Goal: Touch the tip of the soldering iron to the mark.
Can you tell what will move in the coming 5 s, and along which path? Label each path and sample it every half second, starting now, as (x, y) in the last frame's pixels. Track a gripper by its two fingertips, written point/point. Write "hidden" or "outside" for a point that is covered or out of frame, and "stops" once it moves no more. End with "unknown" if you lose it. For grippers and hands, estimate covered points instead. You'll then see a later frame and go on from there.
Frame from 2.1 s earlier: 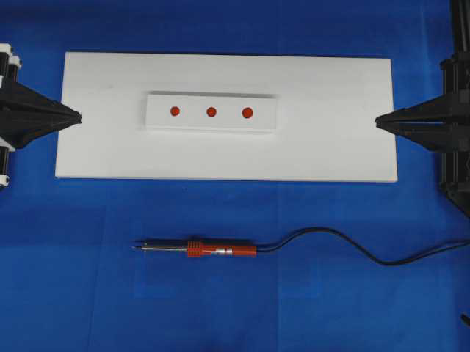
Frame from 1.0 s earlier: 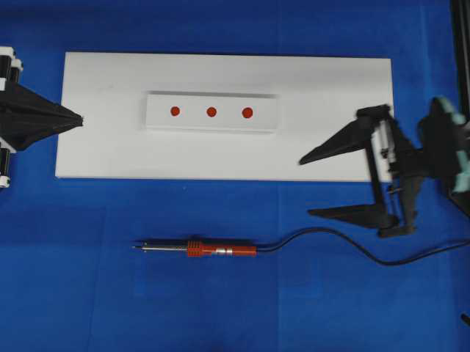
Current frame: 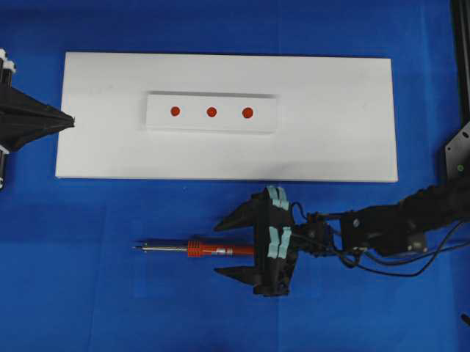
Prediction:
red-handled soldering iron: (197, 249) (197, 249) (197, 249) (200, 244) (208, 212) (212, 160) (217, 107) (228, 85) (240, 88) stops
robot's right gripper: (216, 274)/(220, 231) (213, 266)/(215, 242) (213, 256)/(214, 250) (218, 252)/(218, 246) (230, 240)/(230, 232) (230, 189)/(230, 182) (236, 106)/(237, 99) (241, 88)/(242, 81) (260, 94)/(260, 87) stops

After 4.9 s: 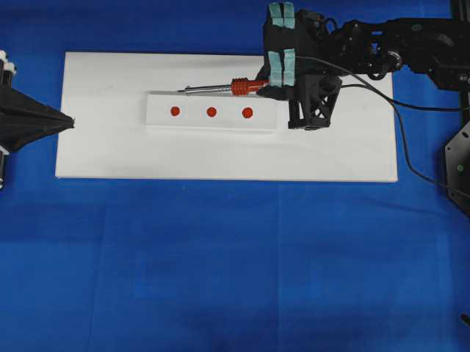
red-handled soldering iron: (240, 87) (239, 94) (235, 102) (232, 105) (232, 105) (232, 105) (231, 103) (232, 94) (252, 90) (271, 85) (284, 83)
robot's right gripper: (259, 92)/(260, 86) (257, 96)/(258, 90) (251, 108)/(251, 102) (247, 110)/(248, 104) (248, 110)/(248, 105) (248, 110)/(248, 105) (247, 110)/(248, 104) (247, 94)/(247, 87) (247, 81)/(247, 74) (279, 83)/(279, 76) (305, 91)/(305, 84)

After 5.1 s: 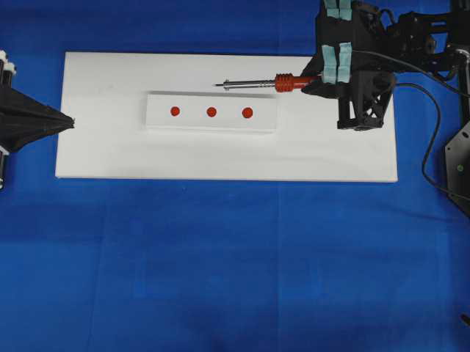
red-handled soldering iron: (285, 83) (283, 82) (283, 82) (275, 95) (271, 104) (270, 106) (270, 106) (270, 106) (270, 104) (271, 85) (284, 73)
robot's right gripper: (305, 90)/(305, 83) (303, 90)/(304, 83) (302, 90)/(303, 83) (293, 101)/(293, 95) (286, 111)/(287, 105) (286, 111)/(287, 106) (286, 111)/(287, 106) (286, 111)/(287, 106) (286, 111)/(287, 106) (288, 93)/(288, 86) (291, 78)/(292, 71)

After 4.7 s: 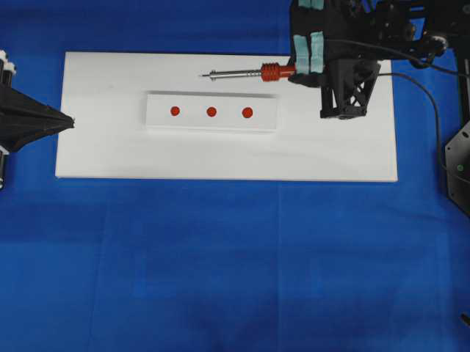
red-handled soldering iron: (272, 72) (293, 73) (315, 74) (329, 78) (333, 81) (333, 81) (326, 86) (310, 103) (307, 106) (305, 109) (304, 109)
robot's right gripper: (290, 79)/(291, 72) (291, 78)/(292, 71) (328, 83)/(329, 75) (353, 88)/(354, 81) (353, 88)/(353, 81) (353, 88)/(353, 81) (345, 93)/(345, 86) (327, 110)/(327, 104) (321, 116)/(322, 110) stops

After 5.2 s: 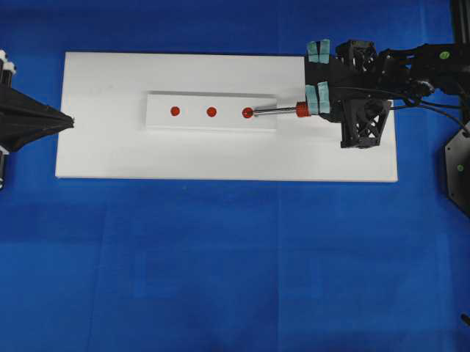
red-handled soldering iron: (304, 109) (304, 103) (314, 75) (314, 75) (321, 153) (312, 210) (271, 229) (232, 232) (210, 240) (194, 253) (194, 259)
robot's right gripper: (321, 116)/(322, 110) (321, 109)/(321, 103) (334, 83)/(334, 76) (334, 83)/(335, 76) (343, 163)/(342, 156) (341, 235)/(340, 227) (308, 236)/(308, 229) (238, 231)/(239, 224) (227, 234)/(227, 227) (212, 259)/(212, 252) (210, 266)/(211, 260)

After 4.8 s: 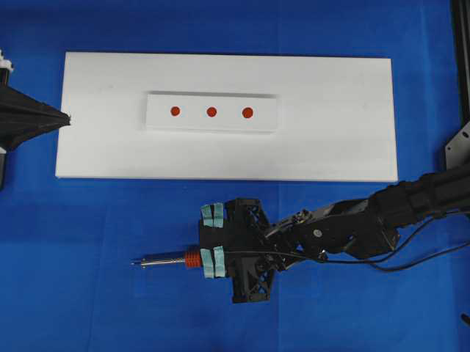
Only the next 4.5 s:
robot's right gripper: (211, 265)/(211, 259) (210, 266)/(211, 260) (209, 277)/(211, 249) (209, 285)/(213, 239) (226, 272)/(233, 220) (241, 262)/(249, 207) (237, 149)/(255, 100) (268, 129)/(287, 80) (365, 121)/(380, 68) (402, 136)/(410, 85)

